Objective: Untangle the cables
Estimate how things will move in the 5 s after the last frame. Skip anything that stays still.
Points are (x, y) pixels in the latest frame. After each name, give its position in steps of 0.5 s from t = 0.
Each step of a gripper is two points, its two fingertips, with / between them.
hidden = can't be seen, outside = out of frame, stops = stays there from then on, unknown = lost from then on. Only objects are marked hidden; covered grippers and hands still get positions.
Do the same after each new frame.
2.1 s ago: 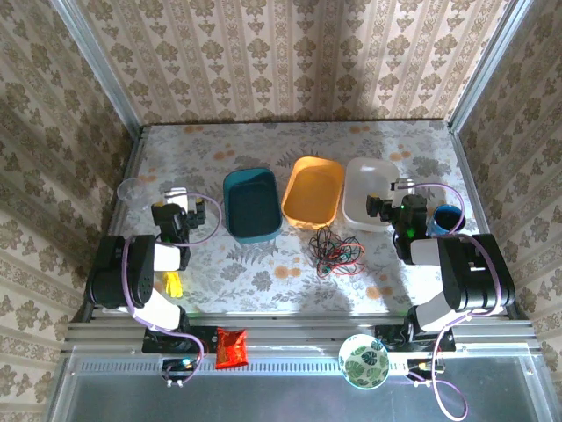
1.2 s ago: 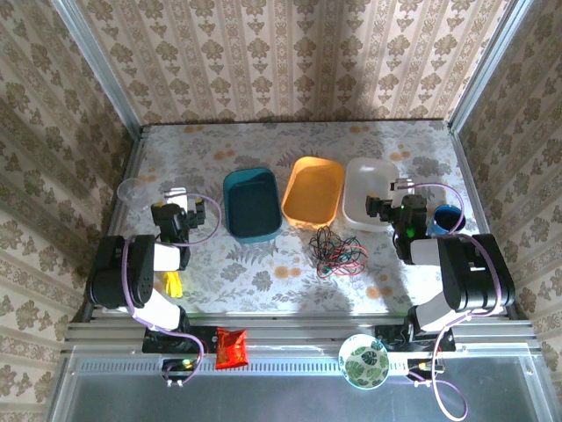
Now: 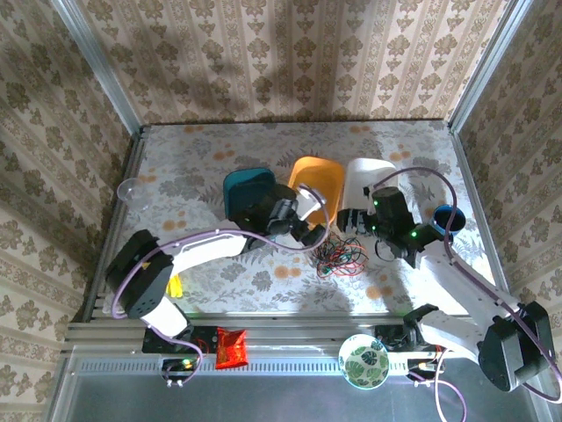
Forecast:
black cable: (328, 244) (328, 245) (327, 245) (327, 245) (323, 244) (320, 243) (318, 242) (317, 242) (327, 232) (358, 205) (383, 171)
black cable: (332, 246) (331, 247) (331, 248) (330, 248) (325, 247) (321, 246) (320, 244) (319, 244) (320, 241) stops
black cable: (331, 250) (331, 251) (330, 251) (329, 251) (323, 251) (318, 250) stops
black cable: (328, 250) (328, 251) (327, 251) (327, 251) (320, 251) (314, 251) stops
red cable: (343, 258) (342, 263) (341, 266) (341, 266) (334, 264) (328, 263) (326, 261) (325, 261) (328, 257) stops
green cable: (335, 258) (335, 259) (336, 259) (336, 259) (327, 258) (319, 258) (317, 257) (315, 257) (318, 255) stops
robot's left gripper: (304, 201)/(325, 225) (321, 214)/(336, 239) (318, 210)/(335, 235) (305, 203)/(324, 228) (293, 223)/(310, 243) (296, 228)/(310, 246) (297, 231)/(309, 248) (299, 230)/(311, 247) (302, 227)/(314, 242) stops
robot's right gripper: (342, 215)/(369, 216) (350, 250)/(372, 251) (349, 250)/(368, 251) (346, 237)/(365, 239) (335, 255)/(347, 256) (314, 240)/(328, 239) (323, 239)/(333, 238) (327, 247)/(328, 247) (345, 214)/(345, 214) (384, 190)/(385, 190) (421, 146)/(421, 146)

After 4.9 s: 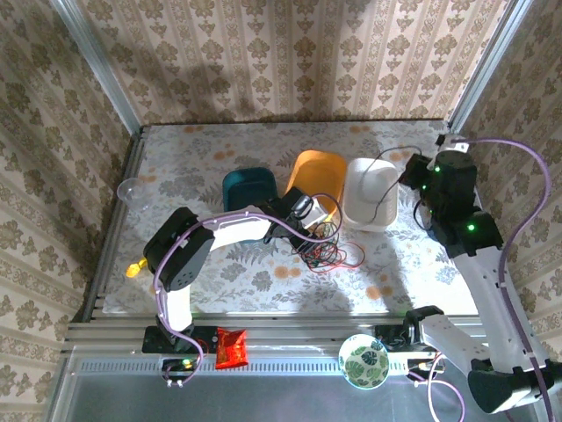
black cable: (384, 178) (379, 142) (375, 167) (370, 192) (368, 201) stops
black cable: (322, 239) (322, 239) (322, 239) (322, 239) (322, 239) (322, 239) (322, 239) (326, 236) (355, 204) (385, 172) (373, 186)
robot's right gripper: (415, 157)/(416, 157) (419, 119)/(419, 119) (407, 158)/(408, 159) (376, 196)/(377, 196) (376, 201)/(377, 201) (377, 181)/(394, 188) (333, 236)/(344, 235) (338, 239)/(339, 239) (378, 200)/(379, 200) (411, 166)/(412, 167) (391, 181)/(392, 181)

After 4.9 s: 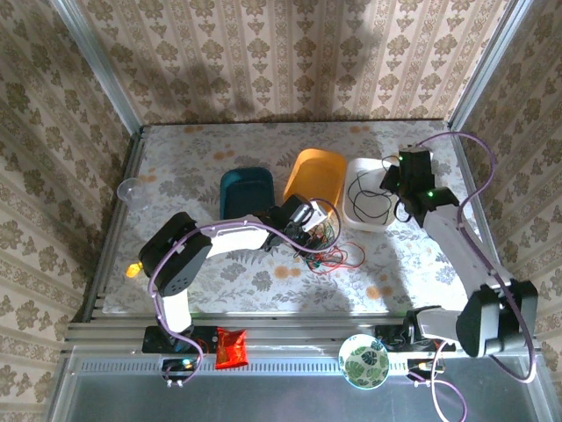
black cable: (374, 183) (367, 200) stops
black cable: (318, 242) (318, 242) (318, 242) (318, 242) (322, 241) (350, 221) (389, 191) (381, 191) (373, 194) (366, 201) (366, 200)
black cable: (313, 248) (313, 248) (313, 248) (313, 248) (314, 249) (309, 266) stops
red cable: (328, 255) (328, 255) (328, 255) (328, 255) (329, 255) (334, 247) (334, 242) stops
red cable: (339, 258) (339, 258) (339, 258) (339, 258) (341, 258) (348, 249) (351, 245) stops
green cable: (321, 251) (321, 251) (321, 251) (321, 251) (322, 252) (330, 251) stops
robot's right gripper: (397, 175)/(398, 175) (374, 208)/(377, 210) (378, 184)/(395, 190) (328, 234)/(341, 234) (340, 228)/(341, 228) (380, 190)/(381, 190) (412, 159)/(414, 159) (421, 147)/(422, 147) (387, 173)/(388, 174) (366, 201)/(375, 204) (375, 181)/(391, 186)

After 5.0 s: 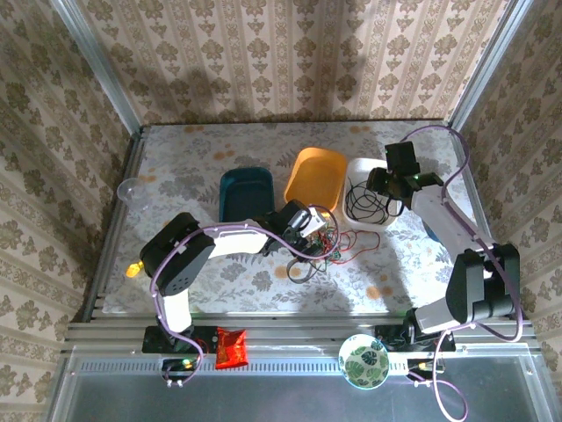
black cable: (307, 266) (309, 266) (308, 268) (311, 259) (319, 241) (328, 222) (336, 208) (344, 202) (364, 189) (373, 183) (371, 191)
red cable: (334, 242) (333, 243) (328, 246) (331, 248) (336, 244) (340, 237) (342, 232) (337, 231) (326, 234) (321, 238) (321, 238)
red cable: (351, 245) (350, 247) (346, 249) (346, 251) (348, 248) (351, 244) (352, 240) (349, 239) (341, 241) (337, 247) (337, 247)
green cable: (331, 247) (331, 248) (330, 249) (333, 248) (336, 243) (339, 236) (340, 231) (335, 228) (328, 230) (324, 237) (324, 237)
robot's left gripper: (296, 224)/(314, 248) (292, 209)/(312, 232) (290, 208)/(310, 230) (301, 210)/(319, 233) (304, 216)/(320, 238) (306, 222)/(322, 245) (311, 220)/(324, 245) (321, 222)/(321, 223) (301, 234)/(301, 236) (296, 237)/(297, 238) (296, 235)/(297, 236)
robot's right gripper: (375, 181)/(391, 186) (337, 225)/(351, 223) (329, 265)/(335, 263) (328, 250)/(329, 250) (342, 213)/(342, 213) (354, 196)/(355, 196) (348, 196)/(349, 196) (350, 196)/(351, 196) (390, 180)/(390, 180) (391, 167)/(392, 167) (390, 180)/(391, 180)

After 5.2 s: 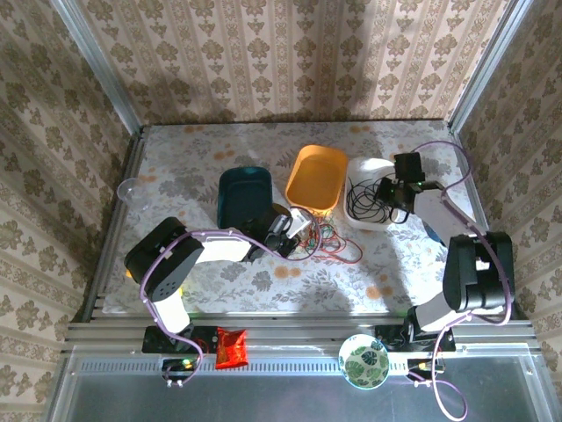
red cable: (321, 238) (321, 238) (321, 238) (321, 238) (321, 237) (323, 235) (324, 233) (318, 235) (312, 236) (307, 219) (302, 193)
green cable: (324, 237) (323, 237) (323, 237) (323, 238) (322, 238) (323, 237) (323, 236) (316, 241) (310, 247) (309, 246) (312, 240)
robot's left gripper: (296, 235)/(297, 236) (298, 231)/(299, 232) (298, 230)/(299, 231) (301, 228)/(302, 229) (302, 231)/(303, 232) (302, 231)/(303, 232) (308, 225)/(309, 226) (305, 228)/(305, 229) (304, 230)/(304, 231) (300, 203)/(301, 204) (292, 166)/(292, 167)
robot's right gripper: (383, 195)/(384, 195) (367, 201)/(378, 205) (379, 186)/(396, 192) (323, 239)/(336, 237) (315, 232)/(320, 231) (331, 226)/(332, 226) (349, 219)/(350, 219) (335, 223)/(351, 222) (323, 224)/(338, 221) (332, 224)/(348, 222) (342, 222)/(358, 223)

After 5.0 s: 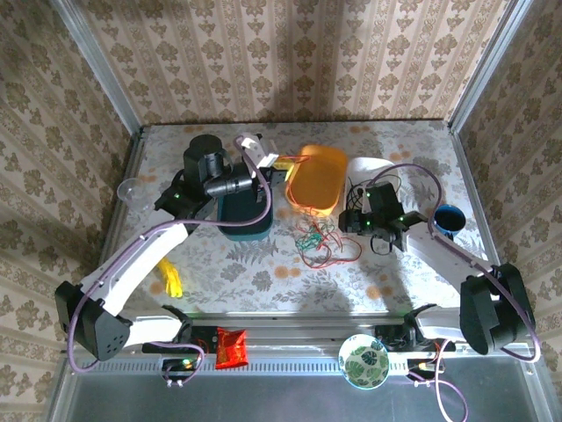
red cable: (302, 192) (300, 182) (299, 171) (285, 124) (305, 130) (314, 157) (319, 173) (319, 177) stops
robot's left gripper: (292, 164)/(293, 165) (293, 144)/(294, 145) (289, 139)/(290, 140) (268, 93)/(270, 94) (289, 90)/(290, 91) (307, 120)/(308, 121) (313, 173)/(314, 174) (306, 171)/(320, 177) (299, 161)/(320, 182) (304, 223)/(314, 238) (309, 227)/(316, 237)
robot's right gripper: (342, 221)/(358, 222) (326, 225)/(340, 223) (311, 232)/(317, 230) (318, 244)/(324, 242) (320, 231)/(334, 228) (346, 207)/(362, 209) (348, 208)/(364, 210) (346, 214)/(363, 215) (324, 248)/(338, 246) (322, 252)/(336, 249) (328, 250)/(337, 249)

